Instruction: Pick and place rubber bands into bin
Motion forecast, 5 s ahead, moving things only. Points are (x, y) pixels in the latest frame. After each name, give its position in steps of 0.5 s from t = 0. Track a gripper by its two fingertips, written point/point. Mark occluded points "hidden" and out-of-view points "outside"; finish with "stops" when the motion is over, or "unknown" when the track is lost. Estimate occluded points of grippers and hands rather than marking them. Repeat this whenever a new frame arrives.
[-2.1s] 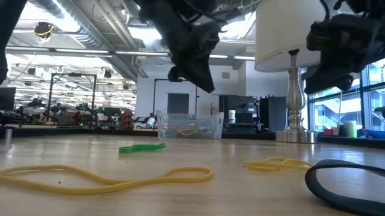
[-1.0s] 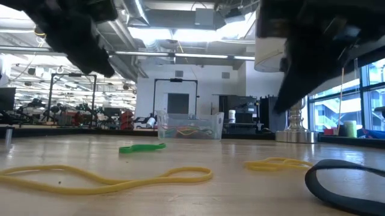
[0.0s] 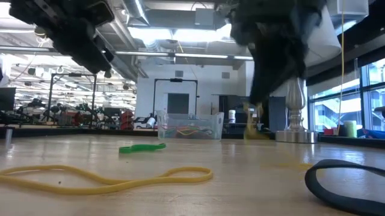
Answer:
small yellow rubber band: (254, 123) (231, 126) (207, 129) (192, 131) stops
green rubber band: (142, 148) (142, 148) (142, 148) (142, 148) (142, 148) (142, 148) (142, 148) (142, 148) (142, 148) (142, 147) (161, 129)
robot's left gripper: (108, 69)/(107, 69) (128, 80)/(128, 80) (131, 87)/(131, 87) (130, 88)/(130, 87) (115, 83)/(115, 83) (99, 69)/(99, 69) (125, 68)/(125, 68) (125, 94)/(125, 94) (117, 106)/(122, 104) (136, 147)/(143, 149) (142, 149)/(142, 149)
robot's right gripper: (258, 117)/(259, 117) (205, 45)/(205, 45) (201, 85)/(201, 85) (201, 103)/(204, 102) (203, 70)/(203, 71) (220, 75)/(220, 75) (312, 73)/(311, 74) (361, 83)/(360, 84) (366, 84)/(364, 85) stops

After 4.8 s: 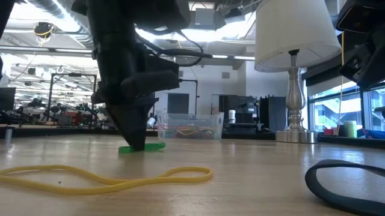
green rubber band: (142, 147) (189, 101) (197, 92) (193, 111) (188, 130) stops
black rubber band: (353, 187) (353, 187) (353, 187) (353, 187) (353, 187) (353, 187) (353, 187) (353, 187) (352, 187) (351, 179) (345, 140)
robot's left gripper: (135, 154)/(138, 154) (183, 107)/(184, 107) (199, 93)/(199, 93) (187, 117)/(189, 117) (189, 94)/(194, 93) (211, 54)/(212, 54) (190, 68)/(190, 68) (145, 85)/(145, 84) (102, 66)/(102, 66) (93, 61)/(93, 61) (109, 68)/(109, 68)
robot's right gripper: (365, 83)/(364, 84) (365, 83)/(364, 84) (326, 91)/(325, 91) (307, 94)/(307, 94) (309, 93)/(309, 94) (346, 86)/(345, 87) (356, 74)/(356, 75) (340, 50)/(340, 50) (334, 72)/(331, 78) outside/(377, 192) (349, 154)/(349, 154)

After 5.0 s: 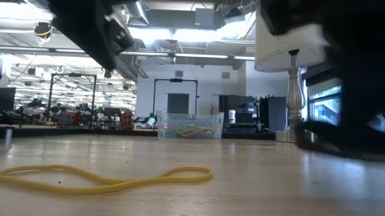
black rubber band: (345, 140) (217, 54) (189, 77) (195, 105) (199, 124) (200, 128) stops
large yellow rubber band: (102, 179) (102, 179) (102, 179) (102, 179) (102, 179) (102, 179) (102, 179) (102, 179) (103, 179) (125, 160) (179, 110)
robot's left gripper: (109, 68)/(109, 68) (125, 109)/(125, 109) (117, 108)/(117, 108) (115, 102)/(115, 102) (105, 99)/(105, 99) (90, 79)/(90, 79) (88, 74)/(88, 74) (129, 94)/(120, 88) (110, 169)/(90, 172) (86, 201)/(85, 201) (195, 78)/(195, 78)
robot's right gripper: (349, 154)/(349, 154) (220, 57)/(220, 57) (186, 73)/(186, 73) (196, 95)/(201, 95) (192, 87)/(201, 87) (196, 76)/(196, 76) (263, 64)/(263, 64) outside outside outside outside

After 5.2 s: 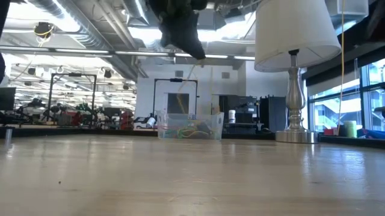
large yellow rubber band: (197, 94) (183, 104) (184, 116) (182, 126) stops
robot's left gripper: (203, 60)/(203, 60) (192, 86)/(192, 86) (190, 96)/(190, 96) (179, 112)/(181, 113) (172, 79)/(172, 79) (129, 62)/(129, 62) (105, 54)/(105, 54) (99, 50)/(99, 50) (96, 48)/(96, 48) stops
robot's right gripper: outside (321, 105)/(321, 106) (290, 108)/(291, 109) (280, 110)/(280, 110) (278, 109)/(279, 109) (262, 100)/(262, 100) (256, 90)/(257, 90) (257, 90)/(257, 90) (258, 83)/(258, 84) (270, 85)/(270, 85) (299, 73)/(299, 73)

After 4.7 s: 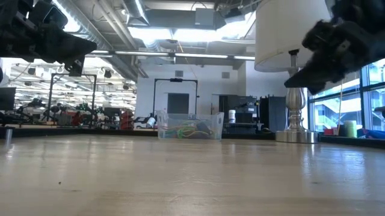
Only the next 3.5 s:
robot's right gripper: (282, 83)/(282, 83) (316, 56)/(316, 56) (316, 32)/(316, 33) (314, 49)/(314, 49) stops

